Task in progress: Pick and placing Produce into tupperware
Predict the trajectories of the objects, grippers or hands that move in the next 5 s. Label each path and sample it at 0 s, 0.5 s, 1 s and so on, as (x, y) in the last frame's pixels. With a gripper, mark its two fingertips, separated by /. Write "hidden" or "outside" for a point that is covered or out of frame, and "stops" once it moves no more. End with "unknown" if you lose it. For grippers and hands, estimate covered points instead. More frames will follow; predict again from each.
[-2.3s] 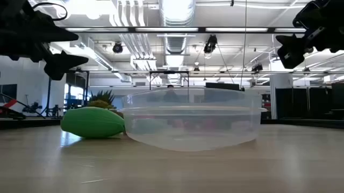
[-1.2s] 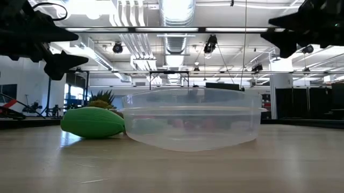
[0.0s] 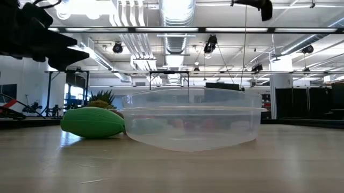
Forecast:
robot's left gripper: (84, 57)/(73, 45) (83, 59)/(76, 35) stops
robot's right gripper: outside/(232, 1) outside/(207, 3) (238, 28)/(246, 35) (258, 77)/(265, 79) (253, 105)/(272, 108) (242, 109)/(260, 112) (244, 127)/(255, 127) (237, 129)/(247, 128) (240, 130)/(247, 129) (242, 130)/(247, 130) (221, 101)/(226, 104)

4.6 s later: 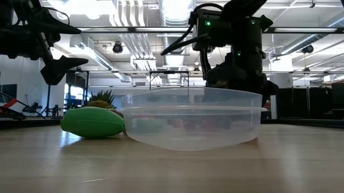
dark red cherry: hidden (223, 89) (214, 91) (198, 124) (188, 125) stops
robot's left gripper: (83, 62)/(77, 36) (83, 63)/(77, 37) (83, 63)/(77, 37) (83, 67)/(78, 41) stops
robot's right gripper: (243, 130)/(248, 130) (214, 89)/(219, 92) (205, 91)/(209, 95) (199, 98)/(207, 103) (222, 89)/(220, 88) (237, 113)/(226, 108) (232, 122)/(220, 117) (230, 128)/(218, 123) (232, 129)/(221, 124) (231, 129)/(220, 124) (229, 128)/(222, 125)

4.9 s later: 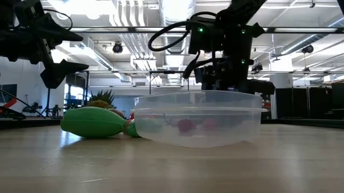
red strawberry: (225, 124) (221, 101) (213, 85) (211, 105) (214, 124) (216, 125) (216, 125) (216, 125) (216, 125) (220, 125) (220, 125)
robot's right gripper: (229, 128)/(222, 125) (222, 102)/(218, 101) (225, 83)/(221, 85) (209, 82)/(203, 85) (196, 84)/(195, 84) (211, 89)/(215, 90) (216, 101)/(220, 100) (195, 104)/(201, 104) (197, 119)/(202, 118) (205, 115)/(208, 113) (216, 119)/(213, 117)

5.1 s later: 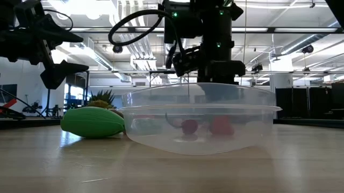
dark red cherry: (189, 127) (189, 127) (189, 127) (189, 127) (189, 127) (189, 127) (181, 127) (174, 127) stops
red strawberry: (209, 124) (209, 124) (209, 124) (208, 122) (193, 81) (189, 88) (165, 110) (145, 127) stops
robot's right gripper: (216, 120)/(213, 117) (211, 126)/(208, 123) (211, 129)/(210, 125) (208, 123)/(208, 121) (193, 77)/(195, 81) (187, 85)/(190, 90) (182, 78)/(191, 82) (192, 108)/(202, 110) (180, 121)/(191, 120) (184, 120)/(195, 117) (186, 124)/(198, 122)

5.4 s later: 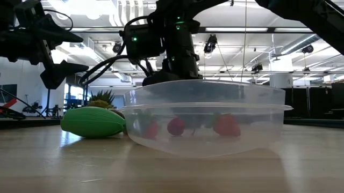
dark red cherry: (176, 127) (176, 127) (176, 127) (179, 127) (183, 126) stops
dark red cherry: (189, 125) (176, 93) (172, 69) (182, 88) (191, 127) (194, 127) (197, 128) stops
robot's right gripper: (188, 131)/(197, 129) (178, 119)/(183, 119) (175, 49)/(181, 56) (180, 77)/(187, 83) (168, 73)/(182, 79) (174, 94)/(185, 96) (174, 113)/(185, 113) (173, 123)/(184, 123) (173, 124)/(181, 124) (175, 126)/(181, 126) (173, 124)/(179, 124)

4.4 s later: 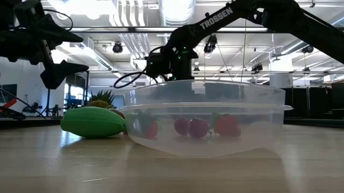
small red fruit: hidden hidden (180, 62) (190, 84) (199, 117) (201, 124) stops
red tomato: hidden hidden hidden hidden hidden hidden hidden hidden hidden (180, 45) (208, 58)
robot's right gripper: (177, 128)/(184, 127) (174, 124)/(179, 124) (180, 83)/(185, 88) (199, 68)/(204, 77) (191, 92)/(201, 98) (142, 86)/(149, 90) (139, 118)/(146, 114) (140, 126)/(146, 122) (147, 117)/(152, 114) (178, 28)/(180, 42) (200, 70)/(203, 83)

